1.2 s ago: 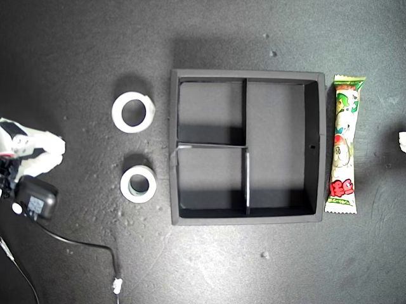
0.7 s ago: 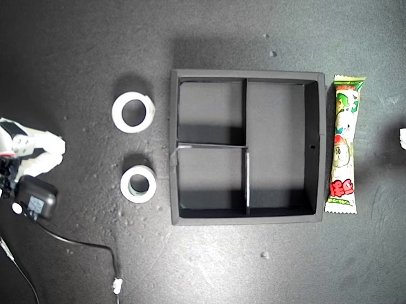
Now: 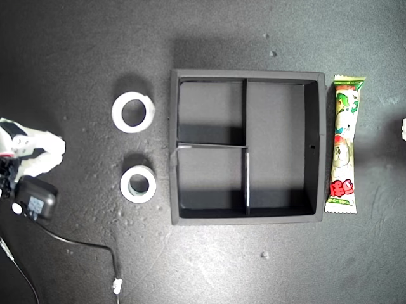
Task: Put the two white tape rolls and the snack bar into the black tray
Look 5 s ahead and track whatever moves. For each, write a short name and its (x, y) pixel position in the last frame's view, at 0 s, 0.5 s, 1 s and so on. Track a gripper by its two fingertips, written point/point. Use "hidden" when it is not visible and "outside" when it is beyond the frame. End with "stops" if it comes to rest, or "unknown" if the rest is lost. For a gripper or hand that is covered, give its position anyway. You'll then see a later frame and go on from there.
wide white tape roll: (133, 112) (133, 112) (133, 112) (133, 112) (133, 112) (129, 109) (141, 105) (188, 111) (215, 119) (223, 117) (223, 117)
robot's left gripper: (53, 153)/(53, 153) (55, 150)/(56, 139) (70, 150)/(70, 147) (97, 162)/(106, 140) (118, 146)/(131, 129) (114, 129)/(120, 120) (131, 121)/(132, 119) (186, 129)/(188, 127) (199, 135)/(200, 133) (193, 148)/(210, 132) (158, 174)/(171, 158)
robot's right gripper: (405, 133)/(405, 133) (382, 145)/(382, 145) (377, 137)/(377, 137) (375, 144)/(375, 141) (373, 162)/(373, 154) (373, 164)/(373, 149) (384, 146)/(384, 145) (385, 159)/(384, 147) (372, 159)/(361, 145) (368, 153)/(349, 138) (349, 147)/(343, 143)

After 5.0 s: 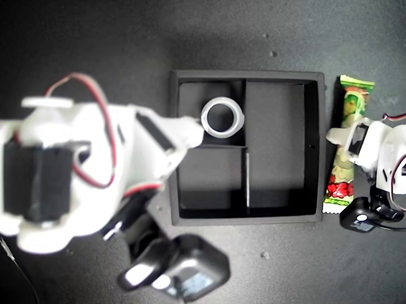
small white tape roll: hidden (138, 184) (138, 184) (138, 184) (136, 183) (137, 185) (165, 195) (196, 197) (193, 192) stops
green wrapped snack bar: (348, 146) (367, 148) (334, 145) (287, 139) (264, 136) stops
robot's left gripper: (158, 174)/(171, 158) (106, 211)/(117, 198) (127, 223)/(138, 211) (126, 220)/(135, 208) (126, 206)/(135, 193) (121, 197)/(123, 195) (171, 209)/(172, 207) (191, 211)/(194, 208) (168, 204)/(176, 197) (82, 167)/(82, 167) (70, 164)/(71, 164)
robot's right gripper: (349, 147)/(343, 143) (376, 147)/(375, 145) (315, 137)/(314, 136) (286, 135)/(284, 134) (291, 141)/(275, 138) (320, 170)/(320, 170) (373, 146)/(373, 146) (396, 144)/(396, 144) outside outside (400, 143)/(400, 143)

